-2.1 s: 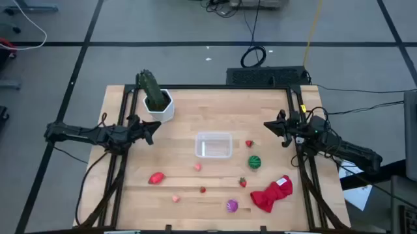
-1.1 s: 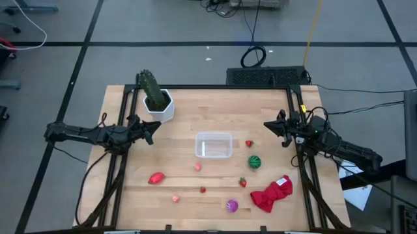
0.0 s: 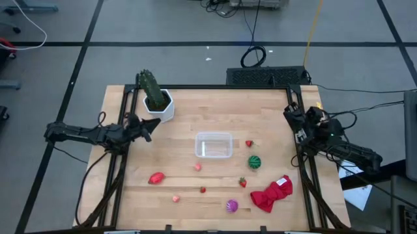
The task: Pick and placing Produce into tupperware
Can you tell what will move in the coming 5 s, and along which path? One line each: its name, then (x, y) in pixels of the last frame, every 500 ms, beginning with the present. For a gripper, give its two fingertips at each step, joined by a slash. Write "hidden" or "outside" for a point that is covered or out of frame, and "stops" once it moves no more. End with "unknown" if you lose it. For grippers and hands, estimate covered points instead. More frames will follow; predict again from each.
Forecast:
robot's left gripper: (161, 119)/(161, 120) (140, 107)/(140, 109) (124, 109)/(125, 110) (129, 120)/(129, 122) stops
robot's right gripper: (280, 115)/(280, 115) (293, 107)/(293, 107) (287, 105)/(287, 105) (277, 106)/(277, 106) (268, 124)/(268, 124) (258, 136)/(258, 134) (256, 142)/(259, 135) (258, 142)/(259, 132) (259, 153)/(258, 140) (257, 162)/(255, 149) (255, 162)/(254, 149)

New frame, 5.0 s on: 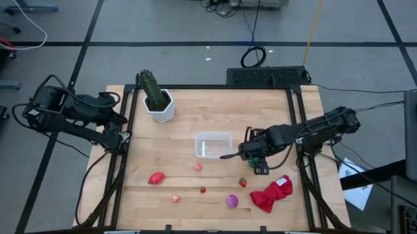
green striped toy watermelon: (254, 162) (254, 162) (254, 162) (254, 162) (254, 162) (254, 163) (256, 165) (259, 169) (259, 169) hidden hidden
robot's right gripper: (255, 162)/(254, 149) (254, 162)/(254, 149) (255, 169)/(254, 151) (256, 173)/(256, 157) (253, 173)/(253, 158) (253, 172)/(254, 157) (252, 170)/(253, 155) (250, 167)/(254, 152) (249, 164)/(259, 152) (254, 168)/(266, 158) (253, 169)/(265, 159)

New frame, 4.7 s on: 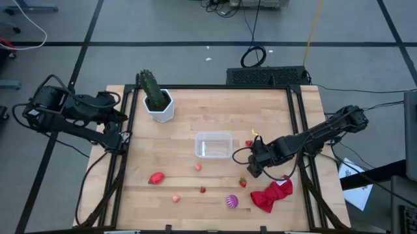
robot's right gripper: (253, 169)/(265, 159) (253, 169)/(264, 159) (254, 171)/(266, 161) (254, 173)/(266, 163) (252, 173)/(263, 164) (250, 171)/(260, 161) (248, 172)/(257, 161) (252, 171)/(261, 161) (252, 171)/(262, 160) (254, 173)/(263, 163) (254, 173)/(264, 163)

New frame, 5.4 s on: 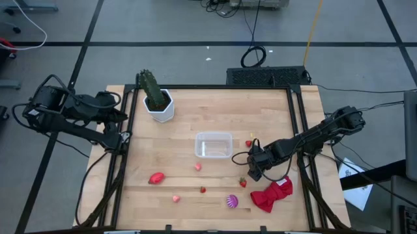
robot's right gripper: (253, 174)/(262, 163) (251, 174)/(260, 164) (251, 175)/(259, 164) (251, 175)/(260, 164) (251, 176)/(260, 165) (251, 176)/(260, 166) (251, 175)/(260, 166) (251, 174)/(260, 164) (252, 173)/(259, 166) (251, 173)/(259, 166) (240, 169)/(246, 163)

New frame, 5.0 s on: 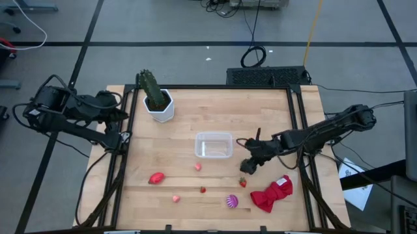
green striped toy watermelon: (247, 164) (231, 153) (228, 148) (224, 141) (220, 136) (218, 140) (219, 142) stops
robot's right gripper: (240, 169)/(246, 163) (226, 157)/(230, 151) (223, 153)/(224, 146) (221, 147)/(222, 139) (214, 143)/(215, 131) (215, 149)/(216, 138) (219, 152)/(221, 140) stops

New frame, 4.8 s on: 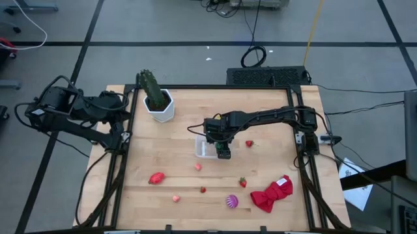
robot's right gripper: (220, 153)/(220, 142) (220, 153)/(220, 141) (220, 153)/(220, 141) (221, 153)/(220, 142) (221, 154)/(220, 142) (216, 153)/(216, 139) (224, 150)/(223, 136) (242, 144)/(242, 129) (254, 146)/(257, 133) (244, 144)/(249, 132) (247, 144)/(254, 133)

